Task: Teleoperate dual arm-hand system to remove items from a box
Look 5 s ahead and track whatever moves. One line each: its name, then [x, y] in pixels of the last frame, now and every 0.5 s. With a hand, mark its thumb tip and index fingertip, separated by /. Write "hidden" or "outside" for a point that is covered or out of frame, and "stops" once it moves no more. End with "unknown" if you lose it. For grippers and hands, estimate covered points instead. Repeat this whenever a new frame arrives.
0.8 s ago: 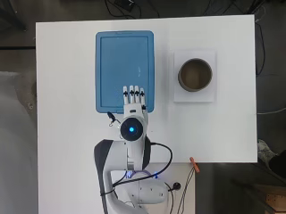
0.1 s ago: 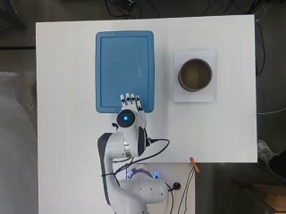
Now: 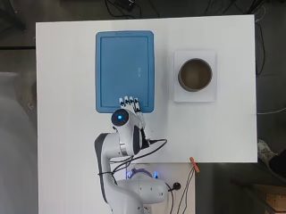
blue plastic lid: [125, 72] [125, 72] [125, 72] [125, 72] [124, 66] [117, 48] [98, 47] [73, 60] [53, 70] stops
red and white snack packet: hidden hidden hidden hidden hidden [127, 70] [127, 70] [127, 70] [127, 70] hidden [174, 86]
white five-fingered robot hand: [114, 128]/[121, 99] [122, 121]/[124, 101] [128, 113]/[130, 93] [133, 111]/[132, 96] [134, 101]/[132, 89] [130, 75]/[124, 64] [128, 67]/[122, 56] [130, 76]/[128, 61] [129, 81]/[129, 63] [128, 77]/[130, 62] [165, 89]/[168, 74]

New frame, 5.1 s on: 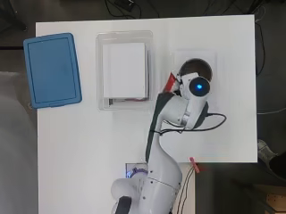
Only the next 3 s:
red and white snack packet: [174, 86] [202, 90] [201, 78] [198, 73] [194, 72] [190, 71] [190, 71]
white five-fingered robot hand: [174, 92]/[178, 78] [202, 95]/[207, 84] [202, 84]/[207, 72] [186, 80]/[192, 62] [157, 81]/[167, 53] [131, 83]/[144, 49] [113, 91]/[129, 63]

